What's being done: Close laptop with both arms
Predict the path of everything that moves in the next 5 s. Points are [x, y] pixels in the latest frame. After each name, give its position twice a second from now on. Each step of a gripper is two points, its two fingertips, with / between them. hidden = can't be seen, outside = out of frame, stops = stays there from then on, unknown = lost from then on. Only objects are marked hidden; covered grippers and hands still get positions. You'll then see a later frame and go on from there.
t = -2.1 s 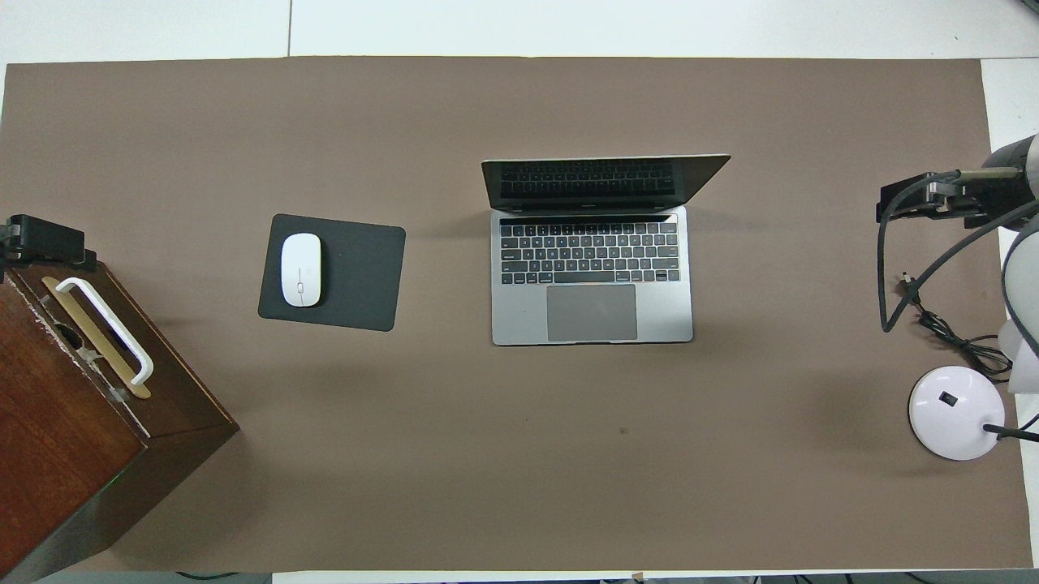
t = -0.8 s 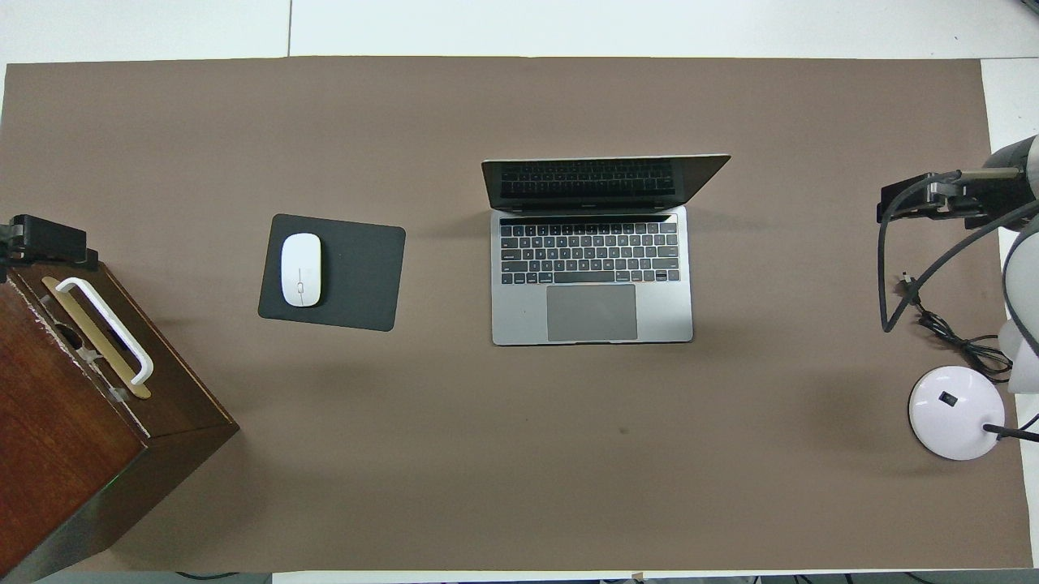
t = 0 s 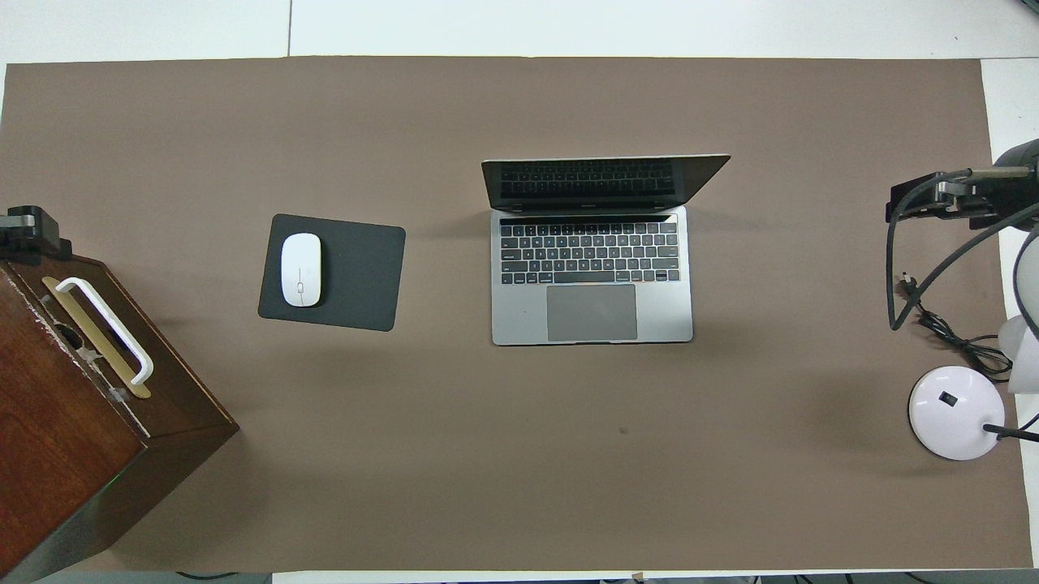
robot's left gripper: [61, 248]/[25, 253] [45, 239]/[44, 239] [108, 232]/[107, 233] [229, 242]/[228, 242] [310, 261]/[309, 261] [414, 287]/[414, 287] [467, 295]/[466, 295] [487, 295]/[487, 295] [502, 303]/[502, 303] [512, 312]/[512, 311] [513, 315]/[512, 314]
robot's right gripper: [973, 218]/[892, 212] [939, 207]/[919, 206] [904, 129]/[904, 129] [756, 109]/[755, 109] [702, 113]/[701, 113] [696, 112]/[696, 112] [692, 113]/[692, 113] [682, 115]/[682, 115] [676, 116]/[676, 115] [653, 122]/[652, 122] [603, 141]/[602, 141]

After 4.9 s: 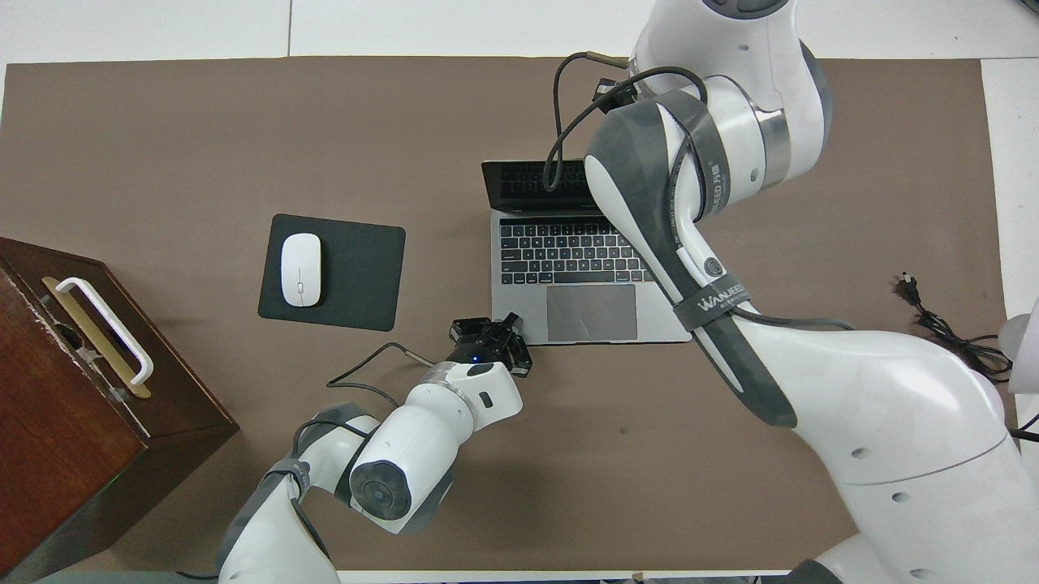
silver laptop: [594, 250] [594, 250] [594, 258] [594, 267] stops
robot's left gripper: [513, 314]/[512, 314] [511, 316]/[511, 316] [507, 318]/[507, 318] [505, 319]/[505, 319] [505, 319]/[505, 319] [505, 319]/[505, 319] [505, 319]/[505, 319] [505, 319]/[505, 319] [505, 319]/[505, 319] [505, 319]/[505, 319] [492, 317]/[491, 317]
robot's right gripper: [617, 135]/[617, 135] [591, 154]/[590, 154] [597, 169]/[597, 169] [595, 207]/[594, 207] [605, 235]/[605, 235] [609, 249]/[608, 249] [609, 251]/[608, 251] [609, 253]/[608, 253] [610, 252]/[609, 252] [658, 225]/[657, 225] [905, 204]/[886, 203]

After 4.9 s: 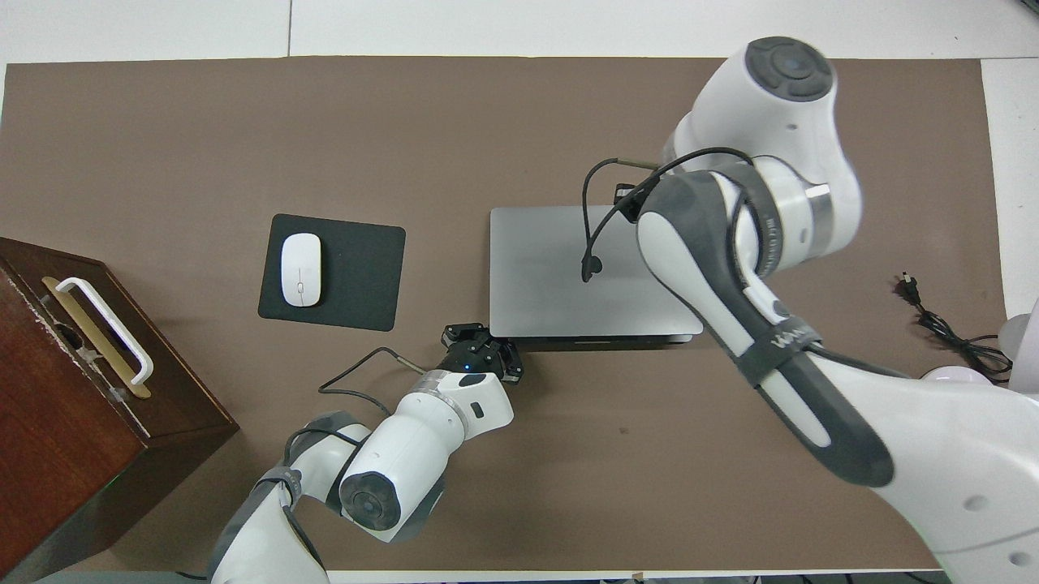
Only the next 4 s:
robot's left gripper: [497, 317]/[496, 316] [478, 330]/[478, 330] [457, 350]/[457, 350] [411, 340]/[410, 340] [326, 287]/[287, 284] [225, 255]/[152, 255] [132, 231]/[48, 237] [104, 225]/[15, 232] [122, 248]/[35, 255]
robot's right gripper: [865, 206]/[858, 205] [1002, 200]/[933, 204] [1007, 209]/[928, 212] [977, 224]/[898, 222] [931, 227]/[851, 223] stops

